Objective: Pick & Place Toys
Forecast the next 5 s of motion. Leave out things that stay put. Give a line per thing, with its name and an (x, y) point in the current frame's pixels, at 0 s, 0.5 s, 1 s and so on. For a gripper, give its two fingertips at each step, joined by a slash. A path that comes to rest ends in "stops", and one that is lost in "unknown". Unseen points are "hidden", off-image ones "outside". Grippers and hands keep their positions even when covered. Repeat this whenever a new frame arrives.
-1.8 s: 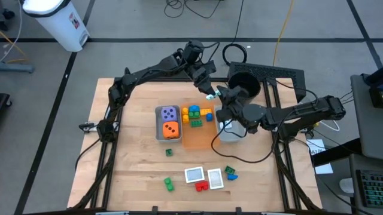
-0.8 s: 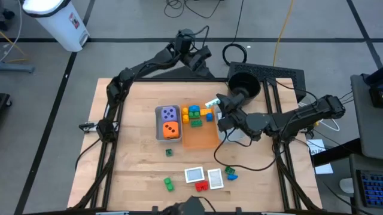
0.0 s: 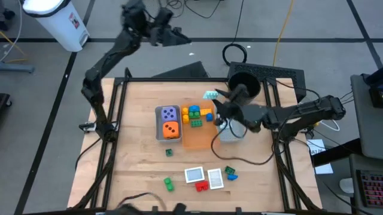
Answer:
mint green toy brick: (211, 95) (205, 102) (198, 120) (196, 128) stops
robot's left gripper: (191, 42)/(186, 43) (171, 38)/(164, 43) (175, 66)/(174, 72) (180, 75)/(178, 82) (182, 79)/(180, 86) stops
robot's right gripper: (212, 96)/(215, 90) (207, 105)/(209, 101) (202, 124)/(202, 119) (201, 133)/(201, 129) (200, 135)/(200, 130) (200, 133)/(201, 128) (202, 135)/(202, 131) (201, 132)/(201, 128) (200, 132)/(201, 127) (200, 132)/(201, 127) (198, 127)/(199, 122)

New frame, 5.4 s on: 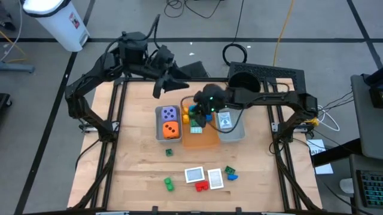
robot's left gripper: (191, 78)/(189, 86) (202, 95)/(200, 103) (184, 104)/(180, 111) (165, 128)/(159, 135) (169, 144)/(164, 152) (167, 163)/(164, 172) (170, 170)/(171, 178) (177, 172)/(181, 179) (169, 174)/(175, 176) (162, 186)/(170, 184) (165, 184)/(173, 182)
robot's right gripper: (189, 117)/(191, 112) (189, 125)/(189, 118) (207, 128)/(205, 121) (213, 118)/(211, 111) (209, 125)/(207, 122) (200, 144)/(200, 139) (216, 165)/(217, 160) (229, 174)/(229, 168) (230, 178)/(230, 170) (228, 173)/(229, 165) (229, 173)/(230, 165)

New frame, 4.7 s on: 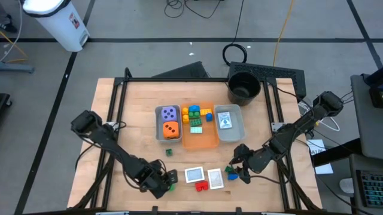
bright green toy brick: (169, 185) (169, 184) (168, 184) (167, 184) (167, 184) (167, 185) hidden hidden hidden hidden (185, 148)
robot's left gripper: (164, 186)/(172, 184) (163, 182)/(171, 180) (159, 180)/(167, 179) (162, 167)/(169, 170) (159, 173)/(162, 180) (168, 174)/(164, 183) (168, 177)/(163, 185) (167, 180)/(162, 187) (167, 179)/(163, 184) (170, 167)/(168, 172) (185, 146)/(186, 151)
robot's right gripper: (229, 173)/(230, 165) (229, 173)/(230, 165) (229, 173)/(230, 165) (229, 173)/(230, 165) (226, 168)/(227, 160) (220, 157)/(223, 151) (218, 153)/(221, 148) (218, 153)/(221, 148) (218, 153)/(221, 148) (218, 151)/(221, 145) (213, 142)/(216, 135)

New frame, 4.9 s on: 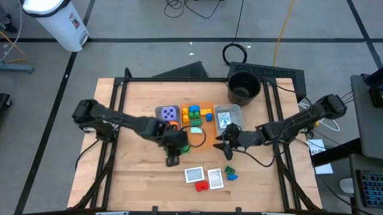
bright green toy brick: (185, 148) hidden (192, 125) hidden hidden (188, 129) stops
robot's left gripper: (180, 149)/(181, 155) (198, 138)/(202, 140) (191, 129)/(197, 129) (188, 132)/(193, 131) (184, 132)/(189, 131) stops
robot's right gripper: (213, 145)/(216, 139) (231, 124)/(233, 116) (235, 118)/(238, 111) (236, 119)/(238, 112) (236, 119)/(238, 112) (236, 119)/(238, 112) (236, 119)/(239, 112) (235, 123)/(237, 116) stops

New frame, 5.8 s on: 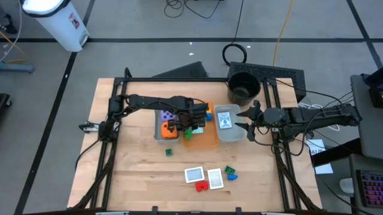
blue sloped toy brick: (232, 177) (232, 177) (232, 177) (232, 177) (232, 177) (232, 177) (232, 177) (232, 177) (232, 178) (227, 172) (219, 162)
robot's left gripper: (184, 131)/(191, 130) (205, 118)/(212, 118) (221, 120)/(222, 125) (200, 146)/(199, 153) (183, 156)/(182, 164) (182, 160)/(180, 168) (182, 158)/(181, 167) (183, 157)/(181, 166) (184, 155)/(182, 164) stops
robot's right gripper: (234, 123)/(236, 115) (234, 123)/(236, 115) (234, 126)/(235, 119) (227, 147)/(227, 139) (227, 176)/(228, 169) (233, 181)/(235, 173) (234, 180)/(235, 172) (233, 181)/(235, 173) (233, 181)/(234, 173) (232, 180)/(233, 173) (228, 179)/(228, 176)

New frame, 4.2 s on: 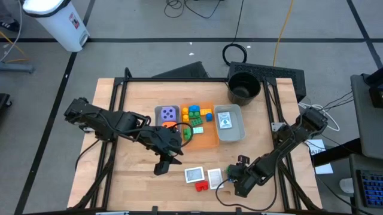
blue sloped toy brick: (232, 179) (224, 168) (216, 157) (209, 147) (205, 147) (200, 146) (196, 146) (197, 146) (198, 146) (206, 132) (213, 133)
dark green square brick: (230, 170) (227, 168) (225, 166) (223, 164) stops
robot's left gripper: (183, 155)/(182, 164) (182, 153)/(181, 162) (182, 153)/(181, 162) (190, 145)/(188, 155) (197, 138)/(193, 149) (200, 135)/(195, 148) (201, 139)/(197, 147) (201, 141)/(198, 147) (199, 141)/(197, 148) (205, 129)/(206, 135) (212, 130)/(214, 135)
robot's right gripper: (233, 182)/(234, 174) (232, 178)/(233, 174) (223, 174)/(224, 171) (211, 150)/(212, 148) (202, 146)/(203, 144) (198, 144)/(198, 143) (198, 144)/(198, 143) (198, 143)/(197, 141) (205, 129)/(204, 125) (219, 120)/(217, 118) (223, 126)/(221, 125)

